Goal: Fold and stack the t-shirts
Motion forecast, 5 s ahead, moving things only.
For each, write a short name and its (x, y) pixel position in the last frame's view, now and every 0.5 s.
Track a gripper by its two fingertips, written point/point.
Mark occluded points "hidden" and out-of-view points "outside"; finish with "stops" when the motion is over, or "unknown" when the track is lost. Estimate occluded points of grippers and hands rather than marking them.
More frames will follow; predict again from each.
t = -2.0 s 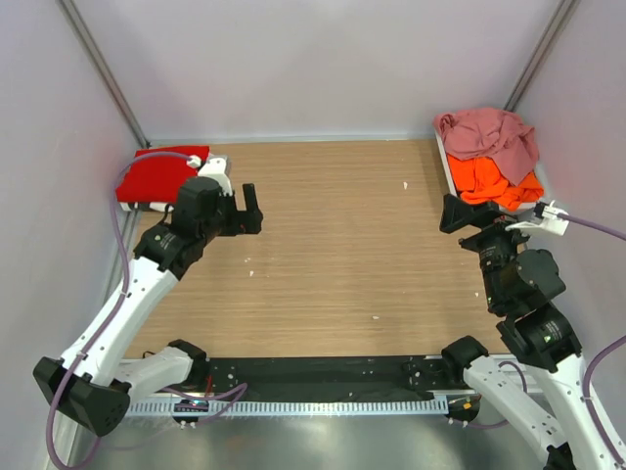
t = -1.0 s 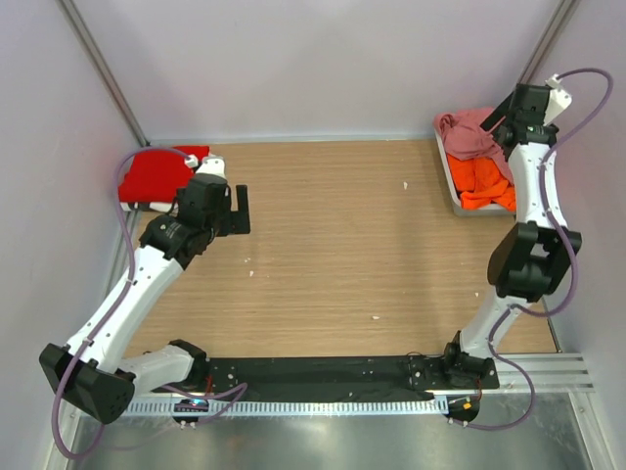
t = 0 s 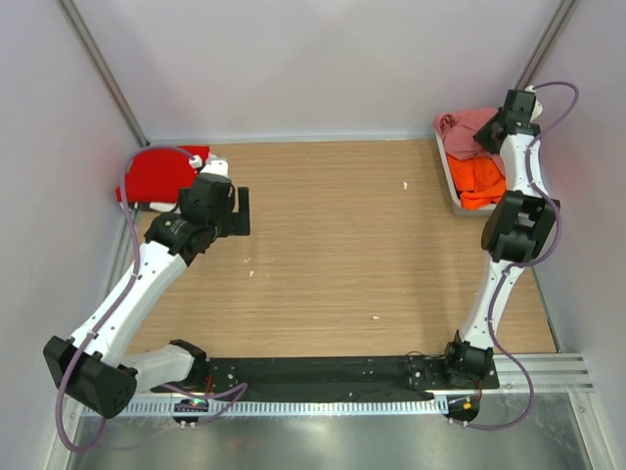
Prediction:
pink t-shirt: (490, 140) (484, 128) (404, 183) (382, 199) (382, 199) (382, 199) (382, 199) (380, 200) (367, 206) (352, 238) (353, 240)
robot's left gripper: (206, 222)/(243, 220) (202, 221)/(240, 220) (193, 221)/(231, 218) (232, 223)/(267, 224) (220, 223)/(257, 227) (210, 223)/(247, 226) (208, 222)/(246, 226) (206, 222)/(243, 225) (202, 223)/(239, 226) (223, 242)/(259, 240) (279, 273)/(309, 274)
robot's right gripper: (478, 138)/(482, 143) (452, 118)/(453, 119) (380, 147)/(409, 158) (390, 219)/(419, 229) (376, 226)/(400, 234) (370, 220)/(389, 224) (369, 220)/(374, 221) (351, 232)/(351, 231) (319, 280)/(320, 280) (312, 338)/(335, 316) (345, 282)/(380, 275)

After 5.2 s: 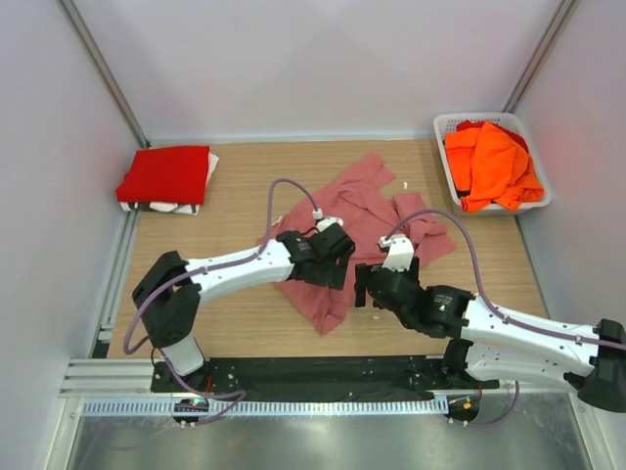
pink t-shirt: (353, 241) (353, 241) (346, 232) (328, 226) (320, 233) (318, 232) (304, 229) (285, 273) (302, 312) (325, 292) (323, 321)
robot's left gripper: (310, 278)/(337, 283) (323, 289)/(333, 291) (302, 273)/(302, 273) (222, 260)/(222, 260) (222, 265)/(222, 265) (222, 264)/(222, 264) (211, 235)/(211, 235) (74, 211)/(74, 211) (58, 242)/(58, 242) (153, 154)/(153, 154) outside
robot's right gripper: (356, 286)/(391, 281) (360, 285)/(394, 281) (369, 278)/(403, 279) (393, 267)/(420, 284) (400, 270)/(421, 288) (405, 266)/(406, 267) (421, 226)/(421, 226) (539, 201)/(539, 201) (563, 232)/(563, 232) (510, 167)/(510, 167) outside

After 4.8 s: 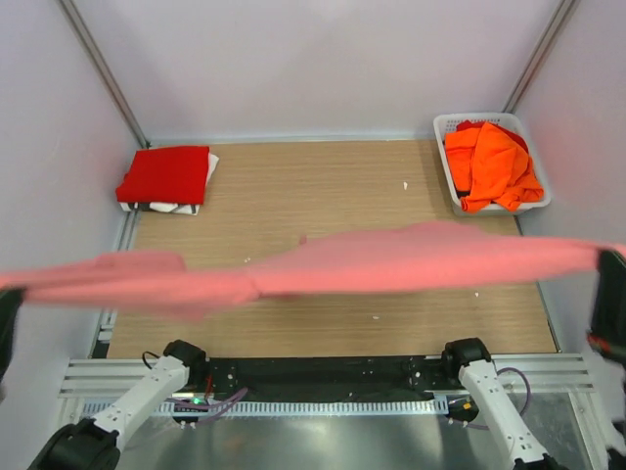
pink t-shirt: (323, 269) (323, 407) (336, 370) (334, 288) (333, 255) (333, 251) (333, 251) (333, 251) (333, 250) (335, 251) (338, 254)
robot's left gripper: (33, 262)/(33, 262) outside (90, 220)/(90, 220) (257, 133)/(257, 133) (232, 156)/(261, 152) (243, 240)/(271, 232) (259, 265)/(283, 256) (246, 250)/(272, 241) (216, 254)/(248, 245) (202, 257)/(237, 248) (205, 257)/(239, 249)
robot's right gripper: (607, 229)/(607, 229) outside (582, 193)/(582, 193) (425, 188)/(425, 188) (402, 177)/(432, 184) (378, 218)/(408, 225) (408, 254)/(434, 270) (410, 295)/(428, 309) (417, 305)/(417, 305) (454, 286)/(457, 291) (446, 261)/(464, 291)

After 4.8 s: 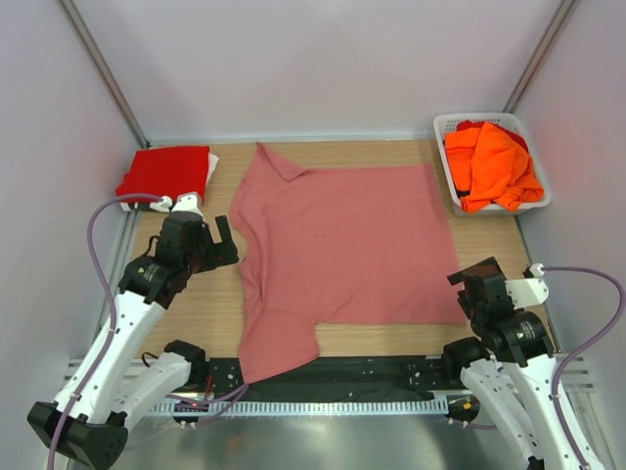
robot's left gripper: (202, 257)/(236, 248) (234, 265)/(261, 255) (239, 279)/(262, 270) (240, 271)/(240, 271) (202, 277)/(227, 267) (250, 191)/(272, 181) (278, 169)/(291, 161) (277, 180)/(290, 171) (279, 177)/(291, 168) (285, 174)/(294, 166) (292, 172)/(292, 172)
robot's right gripper: (456, 275)/(475, 307) (395, 255)/(418, 278) (380, 247)/(404, 266) (380, 251)/(406, 268) (381, 255)/(408, 270) (377, 250)/(405, 263) (385, 267)/(413, 280) (384, 273)/(412, 286) stops

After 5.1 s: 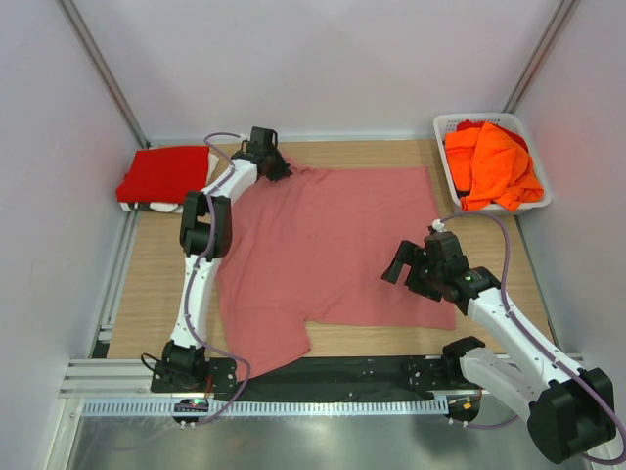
robot's left gripper: (292, 172)/(292, 172) (291, 156)/(291, 156) (298, 145)/(304, 136) (292, 130)/(309, 115) (244, 201)/(267, 189) (236, 220)/(257, 211) (235, 213)/(253, 203) (222, 212)/(239, 201) (232, 208)/(258, 197) (244, 330)/(272, 328) (255, 365)/(278, 367)
robot's right gripper: (383, 277)/(412, 288) (383, 277)/(411, 289) (382, 279)/(410, 291) (382, 273)/(411, 284) (376, 261)/(405, 272) (379, 265)/(408, 277) (380, 275)/(409, 286) (379, 278)/(409, 289) (383, 261)/(414, 271) (387, 264)/(418, 273) (387, 267)/(418, 278)

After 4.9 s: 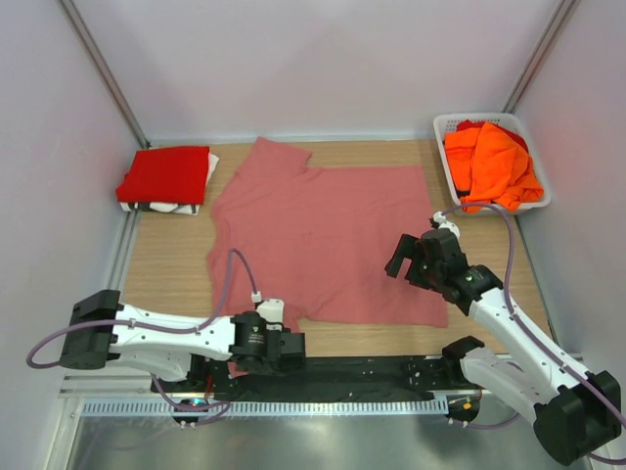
robot's left gripper: (255, 365)/(278, 367) (254, 360)/(275, 364) (259, 361)/(274, 363) (255, 362)/(274, 362) (255, 361)/(270, 360) (266, 361)/(268, 361) (263, 351)/(263, 351) (264, 341)/(264, 341) (264, 337)/(264, 337) (263, 336)/(263, 336) (256, 312)/(256, 312)
robot's right gripper: (387, 267)/(418, 277) (387, 269)/(418, 279) (387, 271)/(417, 282) (386, 273)/(417, 283) (386, 274)/(416, 284) (386, 276)/(416, 286) (440, 259)/(464, 286) (433, 290)/(451, 319) (426, 306)/(440, 328) (435, 309)/(436, 310) (432, 297)/(432, 298)

